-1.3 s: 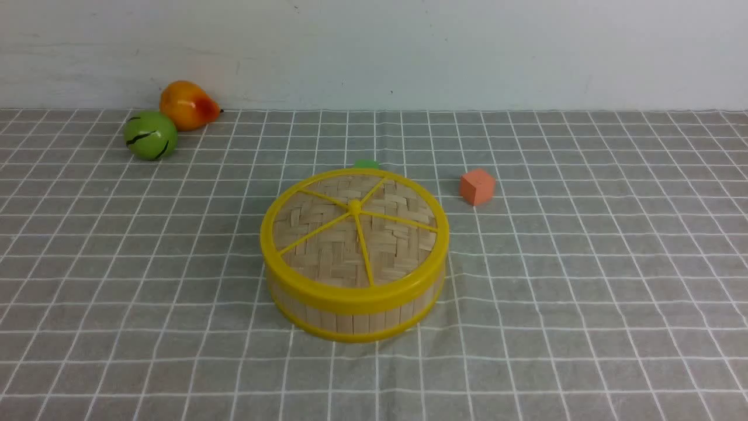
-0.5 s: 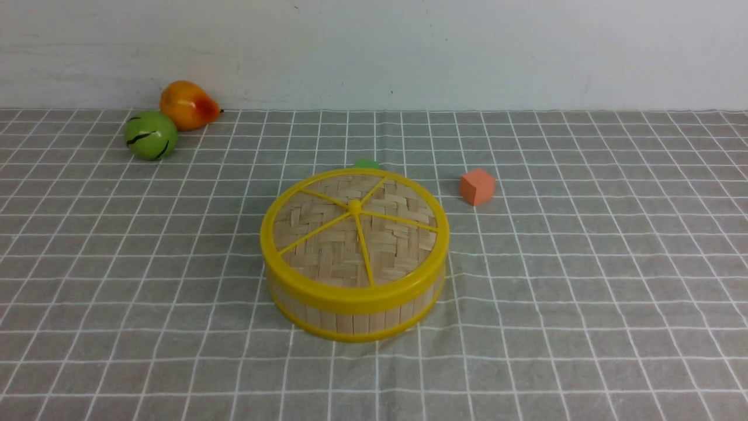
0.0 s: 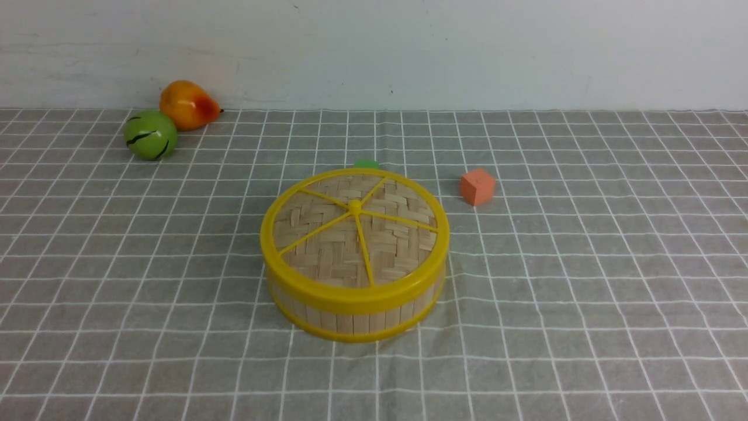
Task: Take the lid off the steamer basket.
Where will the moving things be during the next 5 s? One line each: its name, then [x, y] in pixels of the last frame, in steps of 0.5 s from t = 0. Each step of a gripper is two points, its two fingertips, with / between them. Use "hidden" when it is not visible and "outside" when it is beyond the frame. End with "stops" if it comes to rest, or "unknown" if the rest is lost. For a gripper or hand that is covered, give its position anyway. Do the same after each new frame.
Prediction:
robot's left gripper: outside outside outside outside outside outside/[15, 76] [211, 95]/[211, 95] [352, 153]/[352, 153] [365, 189]/[394, 203] [340, 193]/[372, 207] [342, 200]/[361, 207]

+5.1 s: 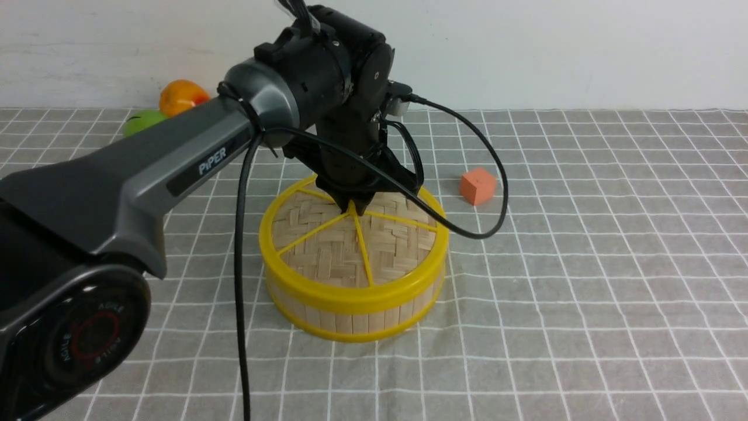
yellow-rimmed woven bamboo lid: [354, 237] [256, 218] [158, 199] [144, 219] [180, 253] stops
robot's left gripper: [348, 203]/[359, 207] [346, 164]/[356, 167] [141, 84]/[153, 84] [153, 204]/[164, 204] [168, 228]/[199, 227] [145, 37]/[170, 31] [26, 186]/[26, 186] [78, 376]/[78, 376] [45, 406]/[45, 406] outside outside

